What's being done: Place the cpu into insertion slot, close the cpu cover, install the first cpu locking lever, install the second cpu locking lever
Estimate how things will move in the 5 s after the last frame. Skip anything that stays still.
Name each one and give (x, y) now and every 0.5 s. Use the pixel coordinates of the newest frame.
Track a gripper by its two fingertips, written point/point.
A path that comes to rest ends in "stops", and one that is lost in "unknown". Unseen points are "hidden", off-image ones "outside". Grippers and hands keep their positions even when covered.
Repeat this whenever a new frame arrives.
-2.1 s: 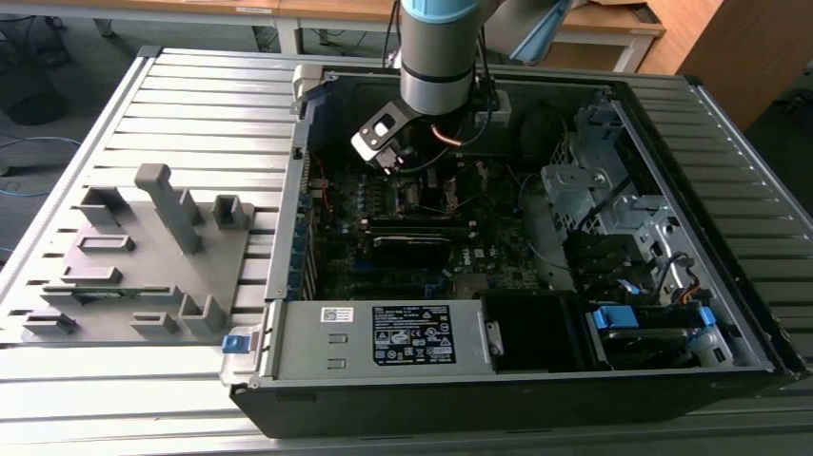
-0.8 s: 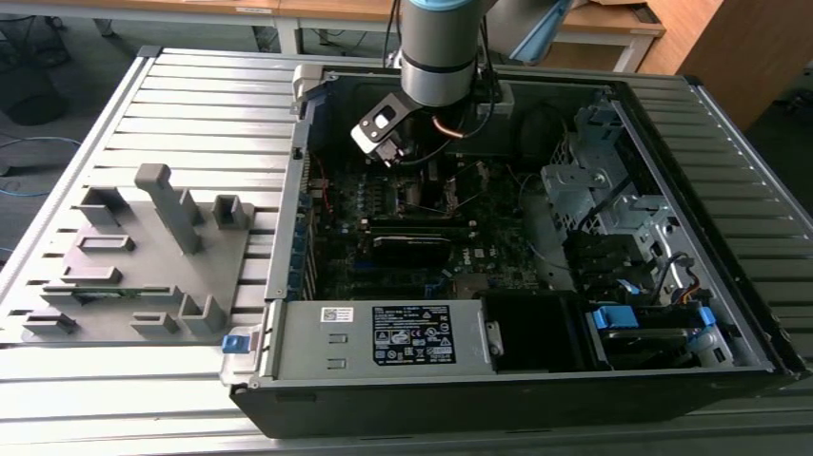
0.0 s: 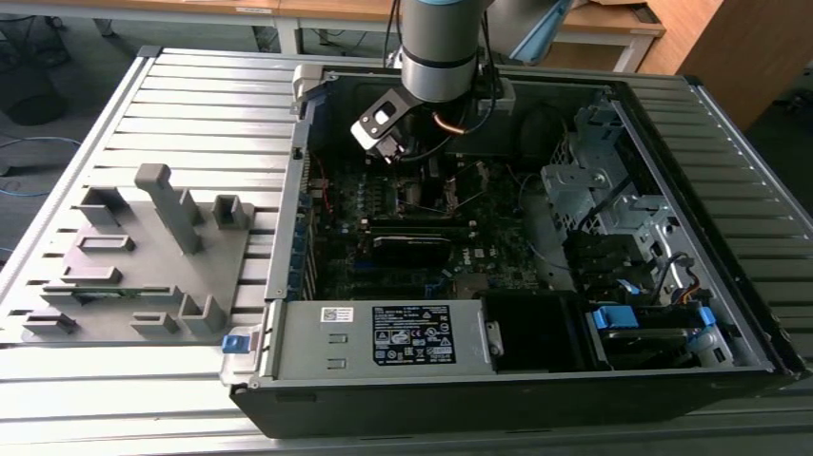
gripper: (432, 203)/(429, 177) (432, 201)/(429, 181) (431, 197)/(430, 186) (430, 192)/(430, 191) stops

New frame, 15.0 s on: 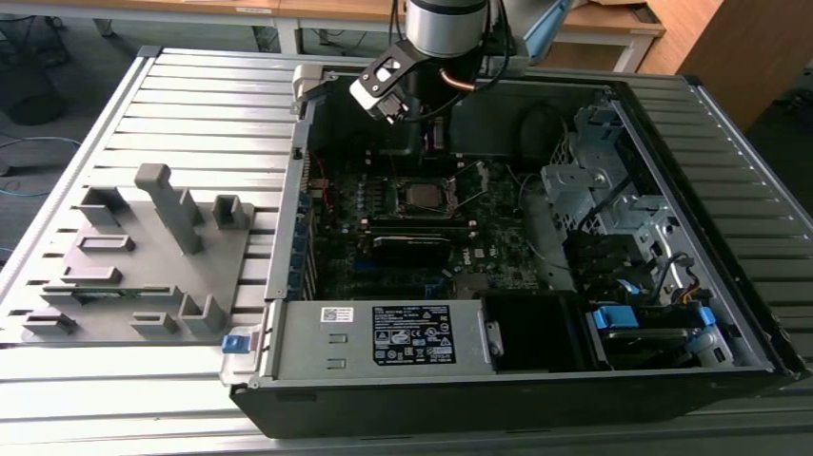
gripper: (433, 167)/(433, 167) (433, 166)/(433, 166) (433, 166)/(433, 166) (437, 166)/(437, 166) (439, 166)/(439, 166) (440, 166)/(440, 166) (442, 166)/(442, 166) (443, 166)/(443, 166) (445, 166)/(445, 166) (447, 166)/(447, 165) (456, 166)/(456, 165)

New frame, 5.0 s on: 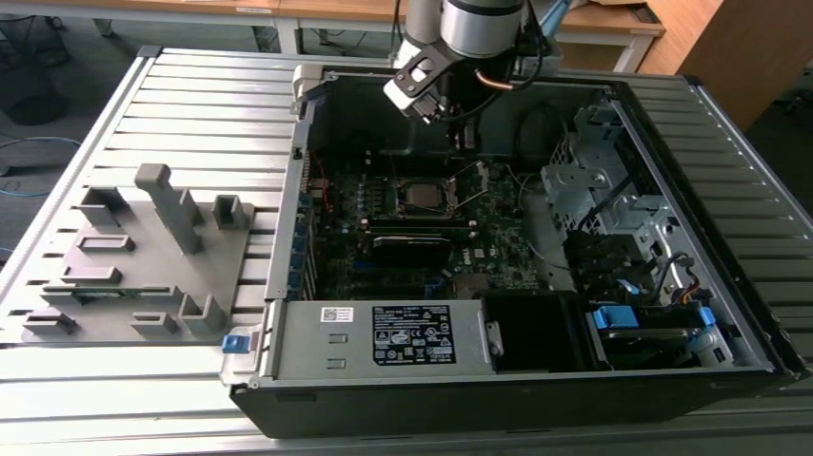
gripper: (456, 166)/(456, 165) (466, 165)/(466, 165) (475, 165)/(474, 165) (484, 165)/(484, 164) (492, 165)/(492, 164) (500, 164)/(500, 164) (503, 164)/(503, 164) (503, 165)/(503, 165) (502, 168)/(502, 168) stops

